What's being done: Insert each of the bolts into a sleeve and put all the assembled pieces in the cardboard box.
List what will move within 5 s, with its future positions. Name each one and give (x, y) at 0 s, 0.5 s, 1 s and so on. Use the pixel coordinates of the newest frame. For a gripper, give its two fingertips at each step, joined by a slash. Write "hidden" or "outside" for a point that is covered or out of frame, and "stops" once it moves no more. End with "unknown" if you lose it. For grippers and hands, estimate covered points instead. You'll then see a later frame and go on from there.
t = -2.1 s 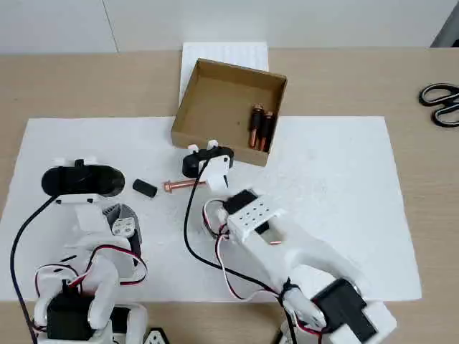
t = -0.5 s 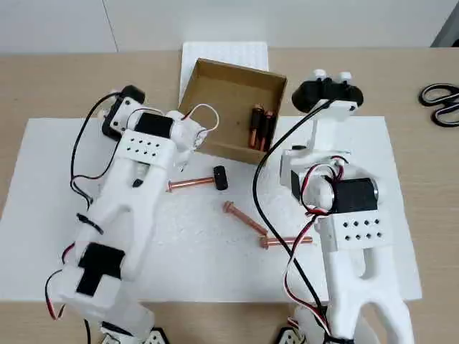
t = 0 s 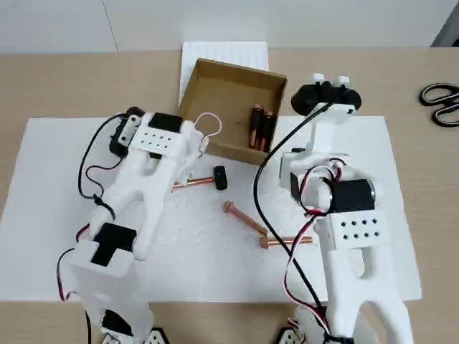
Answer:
copper bolt: (189, 183) (189, 183) (189, 183) (189, 183) (189, 183) (184, 181) (178, 178) (159, 96) (181, 77) (196, 110) (200, 123)
black sleeve: (298, 153) (297, 149) (296, 139) (295, 138) (294, 138) (294, 137) (294, 137) (302, 112) (275, 130) (260, 153) (242, 170)
left gripper: (171, 174)/(179, 186) (172, 176)/(178, 188) (174, 177)/(177, 192) (174, 179)/(176, 191) (174, 181)/(176, 190) (172, 179)/(176, 181) (169, 176)/(177, 170) (149, 90)/(159, 85) (176, 83)/(188, 82) (191, 112)/(204, 112) (195, 123)/(210, 124)
right gripper: (290, 155)/(306, 154) (289, 151)/(305, 150) (288, 141)/(304, 141) (287, 141)/(303, 141) (286, 141)/(302, 140) (286, 140)/(302, 139) (286, 140)/(302, 139) (293, 114)/(311, 115) (265, 133)/(283, 128) (251, 155)/(269, 150) (233, 173)/(250, 166)

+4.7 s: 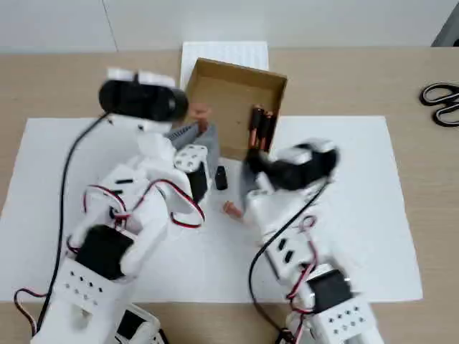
copper bolt: (202, 123) (199, 124) (198, 126) (200, 135) (204, 147) (209, 161) (231, 160) (259, 116) (253, 116) (237, 129) (226, 130)
black sleeve: (255, 162) (233, 175) (217, 186) (218, 189) hidden hidden (239, 181) (261, 123) (253, 116) (236, 126) (224, 126)
left gripper: (196, 123)/(211, 125) (194, 123)/(209, 124) (192, 125)/(208, 126) (195, 136)/(210, 137) (199, 146)/(214, 148) (203, 158)/(217, 158) (189, 145)/(244, 148) (127, 142)/(149, 136) (118, 157)/(126, 151) (124, 175)/(130, 172) (119, 181)/(126, 179)
right gripper: (246, 164)/(263, 159) (225, 179)/(241, 171) (208, 191)/(224, 180) (211, 194)/(225, 180) (212, 193)/(225, 178) (213, 189)/(225, 175) (228, 183)/(244, 167) (251, 125)/(269, 118) (245, 119)/(263, 114) (231, 128)/(248, 123) (239, 132)/(258, 127)

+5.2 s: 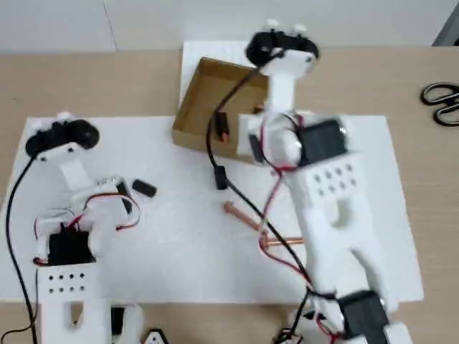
black sleeve: (221, 178) (221, 178) hidden hidden hidden hidden hidden hidden (288, 147) (313, 142) (334, 124)
left gripper: (115, 179)/(121, 178) (125, 166)/(133, 168) (122, 183)/(129, 183) (120, 191)/(127, 190) (121, 193)/(128, 192) (123, 196)/(129, 195) (124, 197)/(130, 195) (147, 196)/(154, 196) (216, 169)/(227, 183) (234, 196)/(246, 215) (236, 203)/(236, 220)
right gripper: (247, 133)/(268, 127) (252, 199)/(273, 191) (218, 191)/(238, 181) (207, 185)/(228, 176) (212, 181)/(230, 174) (214, 180)/(228, 175) (215, 169)/(229, 164) (251, 154)/(266, 151) (276, 150)/(292, 149) (306, 145)/(321, 145) (326, 126)/(342, 127)

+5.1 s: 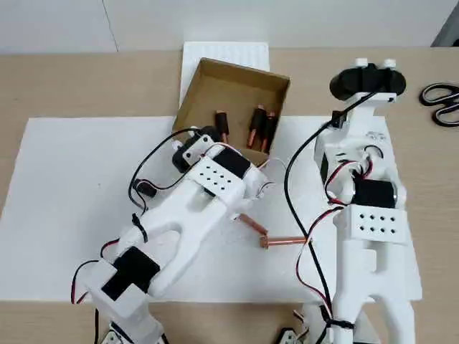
black sleeve: (338, 120) (347, 108) (358, 94) (351, 89) (344, 84) (297, 100) (258, 126) (250, 125) (253, 118) (253, 119) (258, 121)
copper bolt: (245, 219) (245, 219) (240, 207) (217, 149) (195, 91) (208, 55) (229, 47) (238, 48) (238, 48) (239, 49) (246, 56)
left gripper: (237, 202)/(234, 219) (239, 207)/(232, 225) (233, 196)/(226, 205) (209, 138)/(209, 142) (185, 79)/(192, 78) (199, 46)/(214, 44) (220, 39)/(241, 39) (229, 39)/(250, 39) (229, 39)/(250, 40) (229, 39)/(252, 41) (235, 48)/(257, 49)
right gripper: (330, 122)/(346, 123) (337, 109)/(355, 111) (348, 96)/(367, 98) (341, 89)/(360, 91) (333, 83)/(353, 84) (286, 102)/(306, 99) (248, 131)/(267, 122) (239, 130)/(259, 119) (241, 125)/(261, 111) (242, 126)/(262, 113) (246, 126)/(266, 112)

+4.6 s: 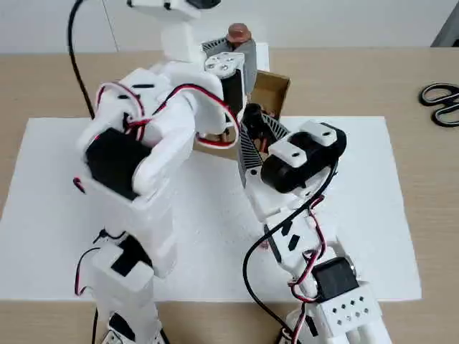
black sleeve: (253, 120) (259, 121) (265, 122) (269, 107) (270, 65) (253, 49) (227, 62) hidden hidden (242, 109) (242, 109)
copper bolt: (240, 49) (247, 58) (254, 67) (261, 65) (267, 45) (253, 45) (227, 63) hidden hidden (243, 115) (243, 115)
left gripper: (229, 39)/(252, 41) (237, 50)/(259, 51) (245, 61)/(266, 62) (227, 59)/(249, 58) (170, 39)/(196, 32) (136, 69)/(160, 60) (135, 133)/(152, 124) (132, 132)/(150, 124) (130, 122)/(148, 118) (127, 122)/(144, 121) (114, 159)/(126, 158)
right gripper: (242, 126)/(263, 113) (247, 126)/(267, 112) (253, 126)/(271, 110) (257, 109)/(275, 95) (259, 68)/(278, 60) (243, 53)/(262, 50) (223, 85)/(240, 81) (232, 114)/(251, 108) (238, 125)/(258, 120) (248, 145)/(266, 142) (267, 198)/(274, 208)

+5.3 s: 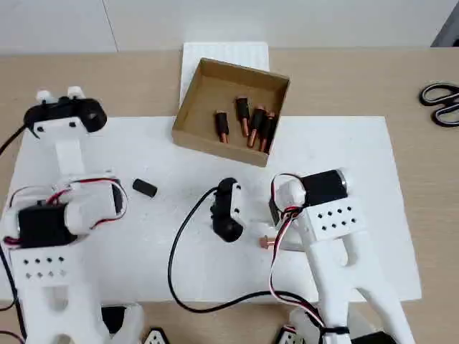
copper bolt: (285, 242) (285, 242) (285, 242) (285, 242) (285, 242) (285, 242) hidden (179, 138) (96, 151) (72, 182) (74, 184)
left gripper: (106, 181)/(116, 181) (188, 203)/(202, 210) (246, 213)/(260, 225) (266, 221)/(270, 237) (277, 232)/(275, 250) (275, 229)/(276, 240) (250, 191)/(257, 199) (188, 150)/(199, 152) (97, 147)/(101, 157) (80, 163)/(86, 174) (86, 96)/(124, 104)
right gripper: (278, 229)/(280, 247) (350, 215)/(358, 215) (402, 205)/(415, 200) (407, 216)/(421, 214) (410, 223)/(423, 225) (420, 214)/(432, 224) (421, 213)/(433, 224) (425, 210)/(436, 224) (428, 208)/(440, 224) (434, 202)/(447, 225) (436, 196)/(450, 216)

